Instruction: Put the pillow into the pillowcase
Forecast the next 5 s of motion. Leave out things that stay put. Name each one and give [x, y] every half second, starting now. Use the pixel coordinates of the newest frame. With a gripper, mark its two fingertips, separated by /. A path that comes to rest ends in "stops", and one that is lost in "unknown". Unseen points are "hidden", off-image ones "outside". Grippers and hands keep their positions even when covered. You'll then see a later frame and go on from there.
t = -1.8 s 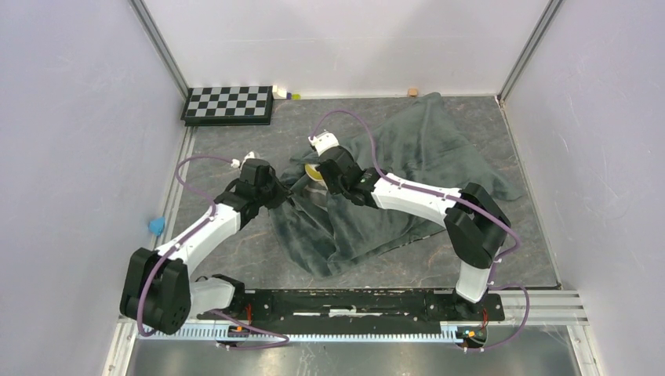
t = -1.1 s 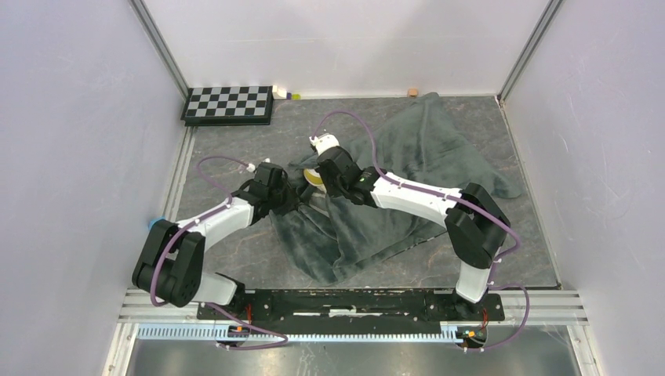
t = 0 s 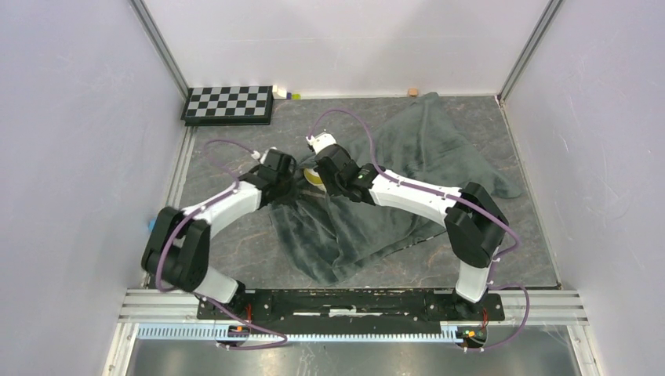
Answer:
robot's left gripper: [298, 195]/[298, 195] [282, 175]/[282, 175] [289, 172]/[289, 172] [295, 180]/[295, 180] [294, 172]/[294, 172] [286, 201]/[303, 192] [286, 209]/[301, 199] [294, 199]/[294, 199] stops
robot's right gripper: [330, 181]/[330, 181] [328, 184]/[328, 184] [311, 178]/[326, 168] [317, 206]/[339, 187] [334, 187]/[336, 185] [315, 205]/[336, 189] [312, 210]/[332, 194] [297, 216]/[317, 196] [325, 204]/[325, 204] [358, 229]/[358, 229] [305, 209]/[320, 196]

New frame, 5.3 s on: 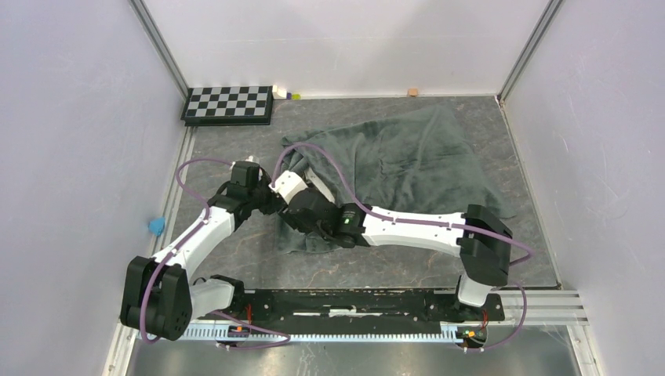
robot's left gripper: [291, 200]/[291, 200] [289, 202]/[289, 202] [291, 196]/[291, 196] [296, 186]/[296, 186] [299, 188]/[299, 188] [304, 197]/[312, 193] [341, 189]/[343, 188] [313, 207]/[332, 198] [293, 196]/[305, 192] [307, 190]/[318, 186] [307, 196]/[318, 192]
robot's right gripper: [295, 216]/[310, 200] [321, 219]/[333, 206] [321, 175]/[321, 175] [312, 203]/[323, 196] [310, 193]/[333, 179] [335, 192]/[335, 192] [329, 170]/[329, 170] [334, 189]/[334, 189] [336, 191]/[336, 191] [347, 183]/[347, 183] [352, 178]/[352, 178]

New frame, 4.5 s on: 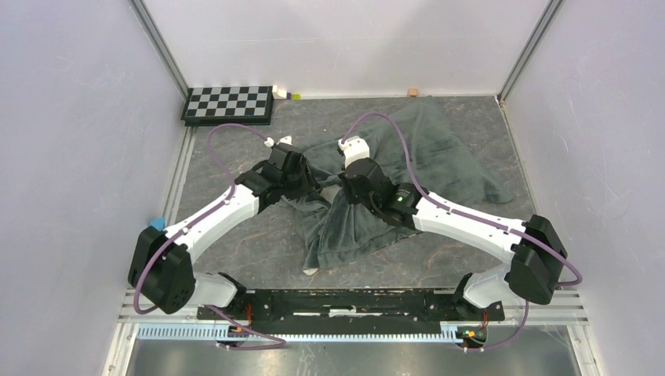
dark grey-green pillowcase: [395, 182] [395, 182] [394, 181] [392, 181] [390, 181] [388, 182] [388, 182] [386, 179] [373, 164] stops
white and yellow pillow: [384, 187] [384, 187] [384, 187] [384, 187] [382, 187] [379, 187] [378, 187] [377, 185] [369, 174] [368, 173] hidden
robot's left gripper: [307, 190]/[319, 187] [306, 197]/[317, 194] [312, 185]/[323, 182] [315, 164]/[315, 164] [317, 166]/[320, 164] [302, 161]/[307, 158] [266, 157]/[282, 146] [288, 152]/[288, 152] [271, 106]/[271, 106] [273, 122]/[273, 122] [274, 122]/[274, 122]
robot's right gripper: [347, 183]/[347, 183] [352, 178]/[352, 178] [344, 178]/[344, 178] [340, 183]/[340, 183] [323, 180]/[323, 180] [308, 198]/[309, 197] [306, 196]/[327, 183] [356, 236]/[382, 219] [360, 228]/[386, 213] [305, 257]/[324, 237] [308, 250]/[317, 242]

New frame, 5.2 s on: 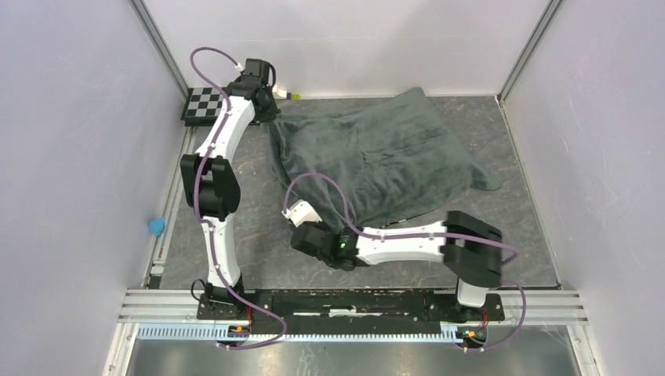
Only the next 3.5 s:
dark grey-green pillowcase: [372, 164] [364, 174] [356, 189] [355, 189] [353, 193] [351, 197] stops
robot's left gripper: [272, 118]/[272, 118] [263, 106]/[263, 106] [251, 128]/[272, 122] [264, 174]/[282, 165] [288, 145]/[288, 145] [257, 130]/[282, 118] [282, 159]/[311, 157] [276, 178]/[305, 177]
robot's right gripper: [318, 239]/[318, 239] [305, 260]/[305, 260] [308, 248]/[329, 224] [370, 171]/[398, 163] [360, 216]/[386, 206] [377, 175]/[408, 168] [382, 176]/[413, 169] [382, 183]/[412, 177]

